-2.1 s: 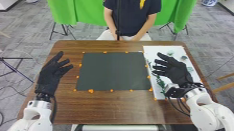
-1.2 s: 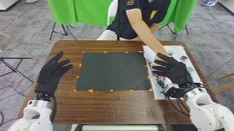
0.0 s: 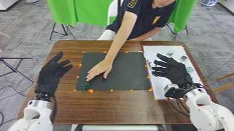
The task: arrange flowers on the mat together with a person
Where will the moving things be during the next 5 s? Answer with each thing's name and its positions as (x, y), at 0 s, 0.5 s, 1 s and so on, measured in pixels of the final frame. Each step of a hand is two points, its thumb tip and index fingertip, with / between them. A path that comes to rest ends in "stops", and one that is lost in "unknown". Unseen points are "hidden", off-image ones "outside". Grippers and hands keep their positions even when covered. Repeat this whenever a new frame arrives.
leafy green sprig: (88, 81) (94, 80) stops
forked stem with light green tufts: hidden hidden hidden hidden (191, 86) (191, 86) (191, 86) (192, 86) (193, 84) (180, 72) (134, 65)
left robot hand: (44, 68)/(61, 53) (44, 68)/(61, 53) (44, 68)/(61, 52) (38, 66)/(58, 50) (37, 67)/(57, 50) (36, 67)/(56, 51) (36, 67)/(56, 50) (36, 67)/(56, 50) (35, 67)/(56, 50) (34, 67)/(55, 50) (31, 66)/(52, 50)
right robot hand: (172, 59)/(157, 55) (172, 59)/(157, 55) (172, 58)/(157, 54) (186, 59)/(164, 51) (197, 75)/(193, 59) (201, 80)/(204, 77) (194, 91)/(202, 84) (195, 90)/(201, 84) (197, 87)/(202, 81) (184, 74)/(189, 71) (139, 67)/(143, 64)
human hand (person's right) on the left: (105, 78)/(87, 80) (109, 76)/(97, 79) (146, 41)/(150, 41) (118, 40)/(117, 42) stops

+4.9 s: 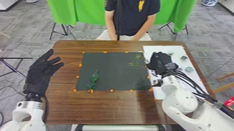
forked stem with light green tufts: (141, 63) (114, 71) (111, 77) (108, 78) (105, 78) (104, 80) stops
left robot hand: (31, 66)/(52, 50) (31, 65)/(53, 49) (33, 64)/(55, 48) (36, 64)/(58, 48) (37, 63)/(59, 48) (37, 64)/(59, 49) stops
right robot hand: (146, 66)/(150, 63) (118, 72)/(120, 68) (114, 78)/(115, 74) (110, 81)/(110, 76) (108, 82)/(109, 77) (106, 81)/(110, 76) (107, 82)/(113, 76) (107, 86)/(113, 79) (102, 87)/(110, 80) (101, 83)/(107, 77) (100, 79)/(107, 74)

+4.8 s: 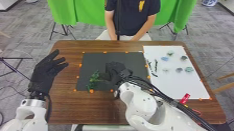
left robot hand: (37, 66)/(58, 51) (36, 66)/(57, 51) (37, 65)/(58, 49) (37, 63)/(58, 47) (38, 62)/(60, 47) (39, 63)/(60, 48) (40, 63)/(61, 48) (40, 64)/(61, 48) (33, 67)/(55, 49) (20, 71)/(42, 51) (23, 66)/(37, 53)
right robot hand: (99, 76)/(106, 72) (101, 84)/(107, 77) (91, 83)/(95, 76) (90, 86)/(94, 78) (94, 86)/(99, 78) (95, 84)/(99, 76) (96, 83)/(99, 75) (93, 82)/(97, 74) (98, 70)/(100, 61) (128, 50)/(121, 40) (177, 44)/(160, 41)

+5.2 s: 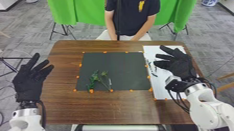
dark V-shaped sprig: (152, 68) (152, 68) (153, 70) (130, 79) stops
white flower: (166, 70) (166, 70) (166, 70) (166, 70) (166, 70) (166, 70) (166, 70) (166, 70) (166, 70) (165, 70) (148, 65)
left robot hand: (23, 66)/(38, 54) (30, 65)/(45, 54) (32, 63)/(47, 51) (33, 63)/(48, 51) (33, 66)/(49, 53) (32, 67)/(49, 53) (31, 68)/(49, 53) (31, 67)/(49, 52) (30, 65)/(48, 49) (31, 66)/(49, 51) (30, 66)/(48, 52)
right robot hand: (177, 49)/(161, 47) (187, 47)/(168, 43) (192, 48)/(173, 43) (189, 48)/(170, 44) (186, 50)/(168, 46) (180, 55)/(167, 49) (166, 66)/(164, 57) (165, 66)/(168, 59) (165, 71)/(166, 66) (164, 71)/(165, 66) (149, 66)/(149, 62)
human hand (person's right) on the left: (119, 40)/(118, 42) (143, 36)/(147, 35) (147, 65)/(145, 67) (133, 69)/(131, 70) (145, 46)/(147, 45) (118, 40)/(116, 42) stops

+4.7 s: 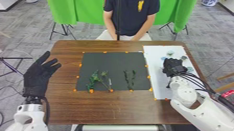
white flower: (164, 70) (137, 62) (111, 54) (80, 71) (84, 77) (84, 77) (87, 81) stops
lavender-blue flower: hidden hidden (178, 68) (178, 68) (178, 68) (178, 68) (178, 68) (178, 68) hidden hidden (141, 55)
left robot hand: (31, 66)/(49, 52) (30, 66)/(48, 51) (29, 66)/(46, 51) (34, 51)/(55, 33) (35, 48)/(57, 30) (38, 49)/(60, 32) (34, 52)/(55, 34) (17, 67)/(39, 45) (22, 68)/(40, 50) (26, 69)/(41, 55) (31, 67)/(45, 56)
right robot hand: (163, 71)/(164, 66) (139, 64)/(138, 59) (114, 56)/(113, 51) (80, 69)/(77, 64) (83, 75)/(80, 70) (83, 75)/(80, 70) (84, 74)/(80, 66) (90, 62)/(91, 53) (122, 58)/(116, 52) (153, 55)/(142, 50) (160, 53)/(147, 49)
human hand (person's right) on the left: (118, 40)/(117, 42) (118, 40)/(117, 42) (118, 40)/(117, 42) (118, 40)/(117, 42) (118, 40)/(117, 42) (118, 40)/(117, 42) (118, 40)/(117, 42) (123, 42)/(122, 44) (148, 53)/(149, 54) (173, 64)/(176, 65) (140, 53)/(141, 53)

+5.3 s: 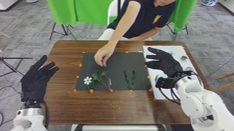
lavender-blue flower: (104, 65) (97, 67) (97, 67) (97, 67) (97, 67) (97, 67) (97, 67) (97, 67) (97, 67) (97, 67) hidden
left robot hand: (31, 66)/(45, 56) (32, 66)/(46, 56) (32, 66)/(46, 56) (32, 65)/(46, 55) (32, 65)/(45, 54) (32, 65)/(46, 54) (31, 65)/(45, 55) (27, 69)/(42, 57) (25, 70)/(40, 58) (27, 67)/(40, 57) (30, 66)/(44, 56)
right robot hand: (161, 52)/(148, 48) (163, 52)/(151, 48) (166, 54)/(157, 48) (173, 61)/(175, 47) (184, 66)/(187, 57) (187, 70)/(188, 65) (186, 71)/(185, 68) (179, 65)/(177, 62) (131, 59)/(128, 56) (102, 67)/(99, 62) (95, 74)/(92, 69)
human hand (person's right) on the left: (105, 64)/(101, 65) (100, 65)/(90, 67) (148, 29)/(149, 26) (118, 40)/(117, 42) stops

